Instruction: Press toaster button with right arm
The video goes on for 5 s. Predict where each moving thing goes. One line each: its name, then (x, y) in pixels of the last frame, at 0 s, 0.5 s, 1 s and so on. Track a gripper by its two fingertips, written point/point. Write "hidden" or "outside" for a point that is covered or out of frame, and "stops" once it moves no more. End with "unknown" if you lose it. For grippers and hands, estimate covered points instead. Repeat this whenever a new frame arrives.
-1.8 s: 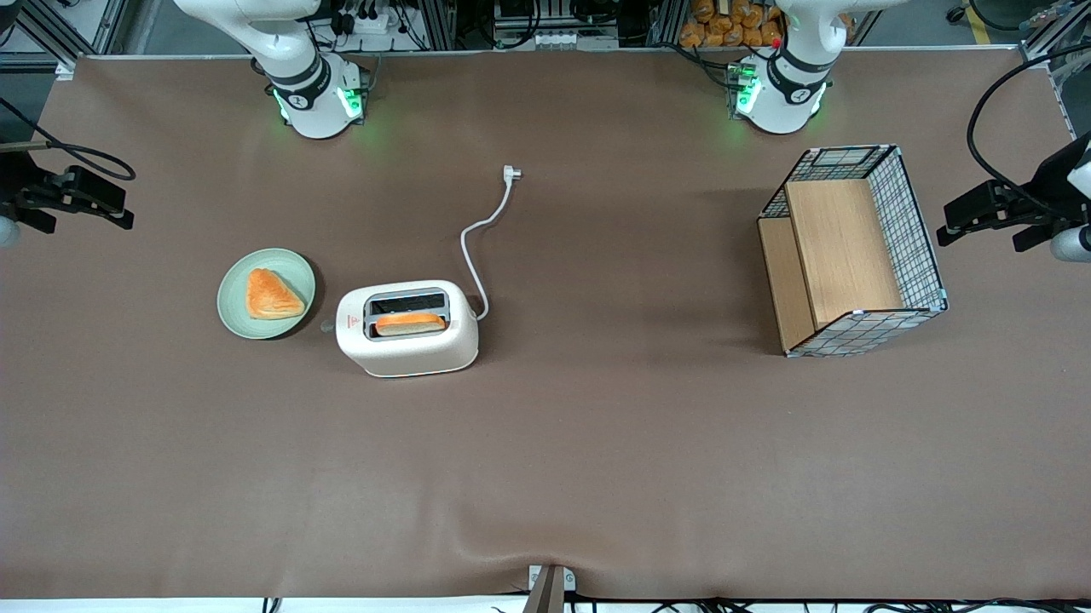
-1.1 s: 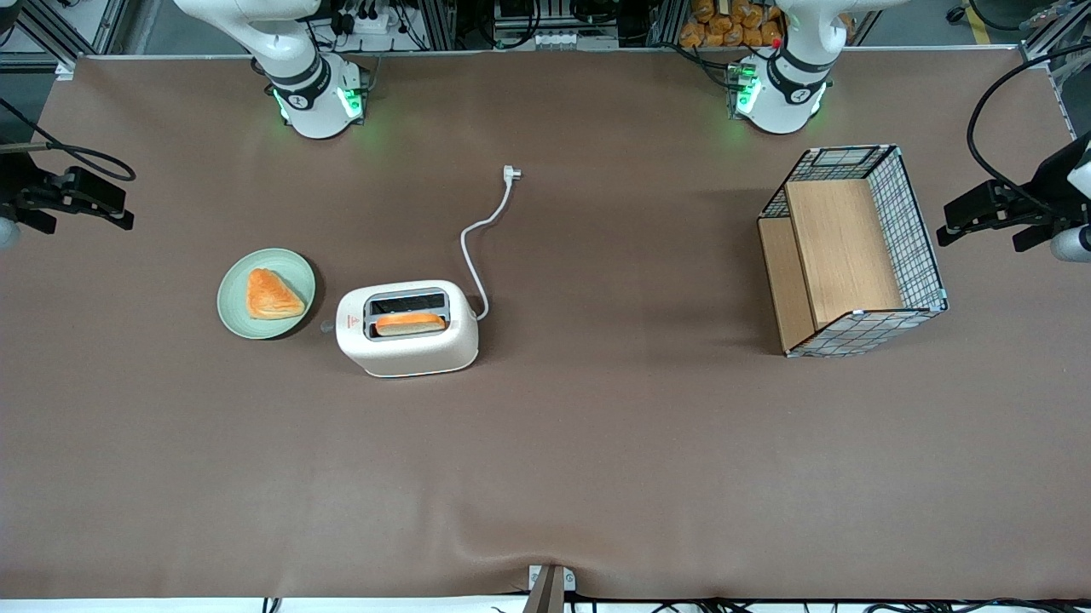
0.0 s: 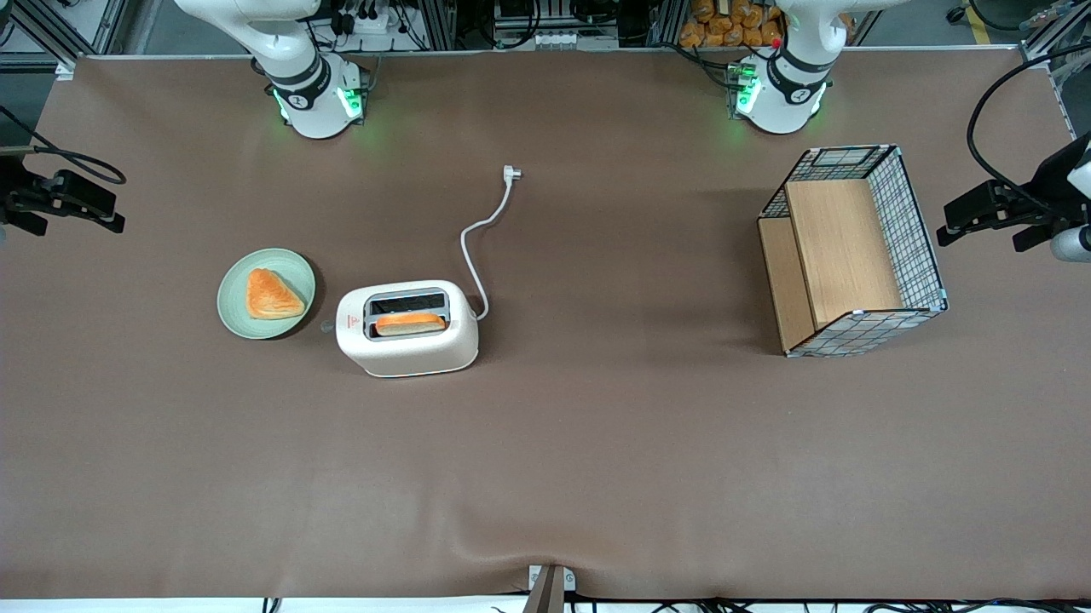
gripper: (51, 230)/(121, 227) (68, 235)/(118, 232) (132, 249)/(139, 248) (190, 276)/(191, 276) (254, 305)/(254, 305) (303, 318)/(303, 318) (321, 319)/(322, 319) (325, 320)/(325, 320) stops

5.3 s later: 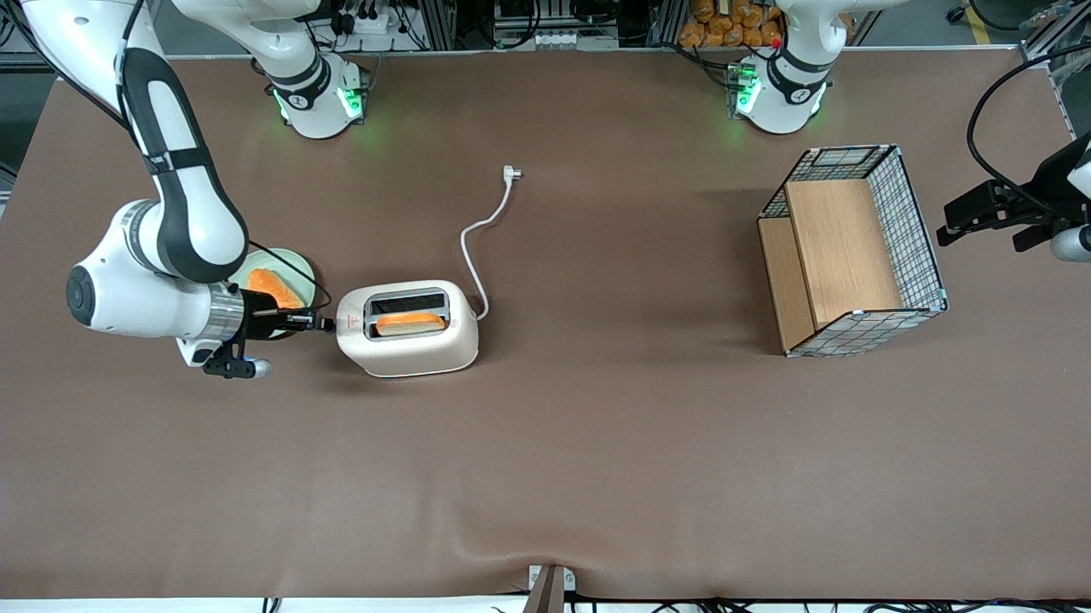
gripper: (331, 324)/(332, 325) (334, 328)/(335, 328) (337, 329)/(337, 329) (339, 331)/(339, 331) (340, 334)/(340, 334) (339, 335)/(339, 335) (339, 335)/(339, 335) (339, 335)/(339, 335) (335, 339)/(336, 339) (329, 343)/(329, 343) (317, 349)/(327, 348)

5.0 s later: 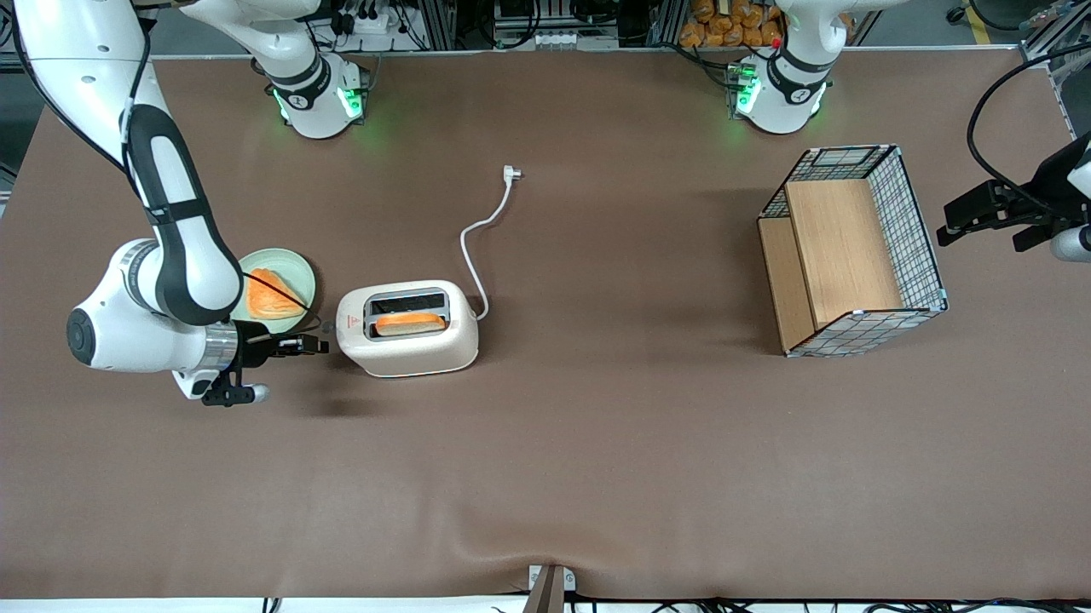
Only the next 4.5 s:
gripper: (315, 349)/(328, 348) (271, 352)/(304, 347) (223, 359)/(262, 350) (150, 335)/(200, 324) (79, 249)/(143, 245) (58, 221)/(128, 220) stops

